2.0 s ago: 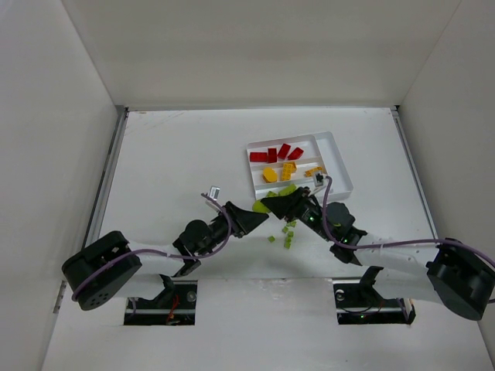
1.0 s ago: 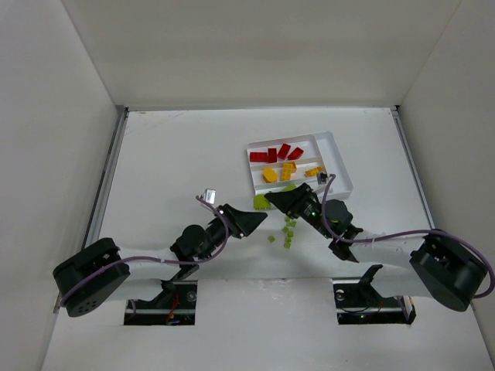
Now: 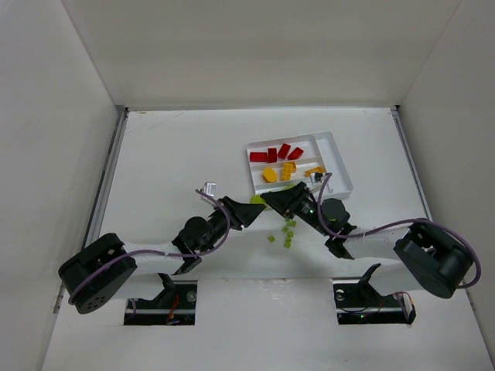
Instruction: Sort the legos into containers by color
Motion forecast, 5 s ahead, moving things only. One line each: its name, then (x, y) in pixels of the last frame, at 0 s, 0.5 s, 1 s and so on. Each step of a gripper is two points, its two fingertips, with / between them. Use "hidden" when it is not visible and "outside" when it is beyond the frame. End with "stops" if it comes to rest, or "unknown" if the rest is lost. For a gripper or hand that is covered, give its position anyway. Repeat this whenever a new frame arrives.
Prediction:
large lime green brick: (260, 199) (262, 201) (263, 201) (267, 190) (296, 185) (303, 185) (303, 185) (303, 185) hidden hidden hidden
rounded lime green brick: (258, 202) (261, 205) (265, 206) (269, 211) (273, 200) (282, 194) hidden hidden hidden hidden (263, 194)
robot's left gripper: (259, 205)/(264, 204) (262, 208)/(265, 207) (262, 208)/(266, 207) (267, 213)/(270, 213) (269, 200)/(272, 200) (279, 192)/(284, 192) (270, 187)/(277, 187) (262, 190)/(271, 190) (257, 192)/(272, 193) (247, 182)/(256, 182) (238, 205)/(246, 206)
robot's right gripper: (261, 195)/(263, 198) (260, 193)/(262, 197) (261, 192)/(263, 194) (266, 175)/(269, 177) (300, 176)/(306, 180) (310, 178)/(320, 186) (316, 173)/(327, 181) (310, 176)/(321, 184) (307, 178)/(318, 185) (296, 195)/(298, 196) (283, 205)/(292, 205)

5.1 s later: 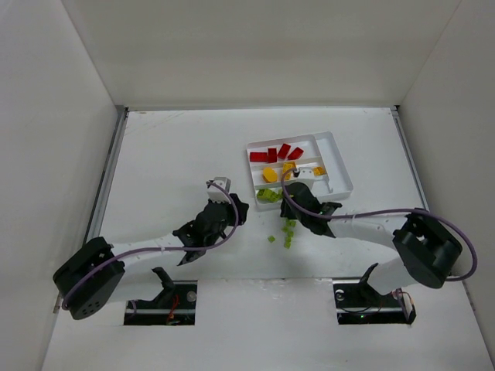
tiny lime green lego: (288, 219) hidden hidden hidden hidden hidden hidden (334, 171) (334, 171) hidden (334, 171)
tiny lime green lego: (271, 239) (271, 239) (271, 239) (271, 239) hidden hidden hidden hidden hidden hidden (341, 179)
robot's left gripper: (239, 203)/(247, 204) (243, 207)/(252, 209) (245, 208)/(255, 209) (250, 210)/(261, 213) (272, 223)/(282, 230) (266, 228)/(275, 236) (270, 236)/(275, 240) (270, 221)/(274, 225) (314, 176)/(319, 178) (335, 167)/(343, 169) (307, 168)/(318, 170)
robot's right gripper: (282, 206)/(291, 206) (282, 213)/(291, 213) (284, 216)/(291, 216) (295, 195)/(299, 195) (335, 169)/(338, 171) (330, 163)/(342, 169) (323, 175)/(335, 181) (324, 175)/(336, 181) (341, 165)/(344, 167) (352, 165)/(354, 167) (351, 167)/(354, 169)

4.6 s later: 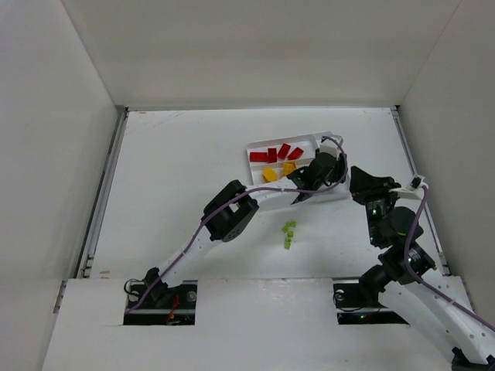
white divided tray: (299, 170) (299, 170) (299, 170) (299, 170) (283, 175) (266, 180) stops
large lime green brick: hidden (303, 185) (303, 185) (303, 185) (287, 190) (269, 195) (267, 196) (267, 196) (267, 196) (267, 196) hidden
rounded lime green brick: hidden hidden (263, 194) (263, 194) (246, 198) (228, 202) (224, 204) (224, 204) hidden hidden (224, 204)
tiny lime green lego: hidden (334, 171) (334, 171) (334, 171) (320, 178) (304, 183) (301, 183) (301, 183) (301, 183) (301, 183) hidden
tiny lime green lego: hidden (341, 179) (341, 179) (341, 179) hidden (311, 191) (309, 191) (309, 191) (309, 191) hidden (309, 191)
robot's left gripper: (334, 166)/(346, 169) (286, 163)/(297, 164) (252, 172)/(258, 172) (252, 178)/(254, 178) (235, 179)/(238, 179) (214, 186)/(218, 185) (202, 185)/(213, 182) (213, 188)/(224, 186) (217, 186)/(228, 185) (252, 199)/(264, 203) (277, 212)/(289, 220)
robot's right gripper: (353, 166)/(355, 168) (347, 169)/(350, 171) (330, 178)/(335, 180) (326, 181)/(332, 184) (323, 182)/(329, 185) (291, 207)/(301, 208) (292, 216)/(301, 217) (291, 219)/(300, 220) (295, 220)/(298, 221) (306, 178)/(309, 179) (298, 167)/(311, 171)

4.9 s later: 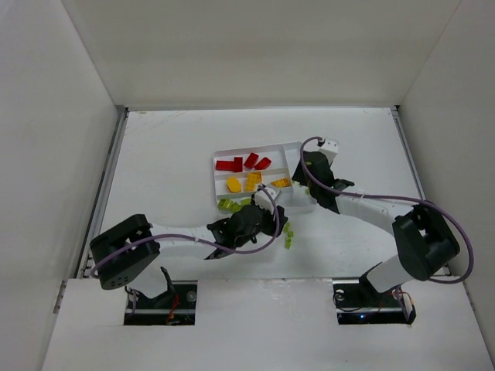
tiny lime green lego: (285, 230) hidden hidden (285, 230) hidden hidden hidden hidden hidden hidden (304, 173)
robot's left gripper: (274, 210)/(287, 218) (286, 224)/(294, 230) (283, 221)/(289, 226) (278, 219)/(285, 224) (277, 223)/(287, 230) (278, 224)/(285, 228) (279, 217)/(283, 220) (298, 173)/(303, 175) (295, 163)/(308, 167) (269, 183)/(281, 185) (256, 226)/(268, 230)
robot's right gripper: (298, 169)/(310, 173) (309, 181)/(321, 185) (306, 183)/(318, 188) (304, 184)/(316, 188) (302, 183)/(313, 187) (300, 183)/(311, 187) (310, 179)/(323, 184) (337, 177)/(341, 180) (333, 178)/(340, 183) (289, 197)/(300, 199) (288, 225)/(298, 226)

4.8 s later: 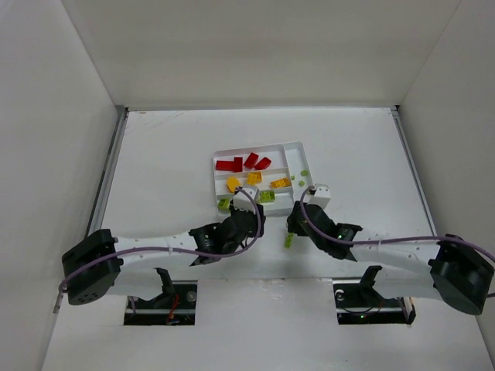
tiny lime green lego: (290, 234) hidden hidden hidden hidden (302, 189) stops
tiny lime green lego: (287, 245) (287, 245) (287, 245) hidden hidden hidden hidden hidden hidden hidden (292, 165)
robot's left gripper: (253, 213)/(265, 217) (264, 242)/(276, 248) (265, 247)/(280, 255) (277, 251)/(292, 259) (285, 248)/(296, 254) (284, 242)/(294, 247) (278, 240)/(283, 242) (274, 194)/(279, 195) (293, 167)/(297, 167) (294, 165)/(300, 166) (286, 162)/(299, 163)
robot's right gripper: (288, 219)/(299, 219) (286, 231)/(294, 231) (289, 225)/(292, 225) (301, 180)/(305, 181) (302, 171)/(315, 176) (306, 187)/(319, 191) (312, 188)/(322, 192) (288, 219)/(300, 220) (285, 233)/(296, 233) (285, 236)/(295, 236) (287, 233)/(290, 233)

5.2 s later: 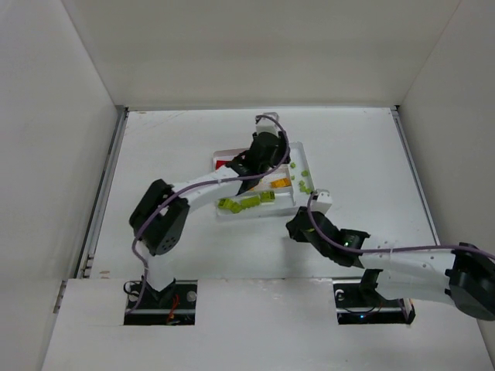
tiny lime green lego: hidden (288, 224) hidden hidden hidden hidden hidden hidden (297, 180) stops
robot's left gripper: (275, 149)/(289, 149) (267, 187)/(279, 189) (277, 215)/(288, 218) (282, 219)/(293, 223) (287, 221)/(292, 223) (290, 210)/(294, 211) (296, 175)/(300, 176) (292, 165)/(306, 167) (230, 156)/(249, 153) (160, 210)/(177, 194) (162, 216)/(180, 200)
robot's right gripper: (288, 224)/(292, 224) (299, 173)/(303, 175) (296, 165)/(305, 168) (310, 168)/(314, 170) (310, 174)/(320, 178) (327, 172)/(339, 180) (336, 174)/(347, 184) (335, 173)/(345, 182) (335, 176)/(341, 182) stops

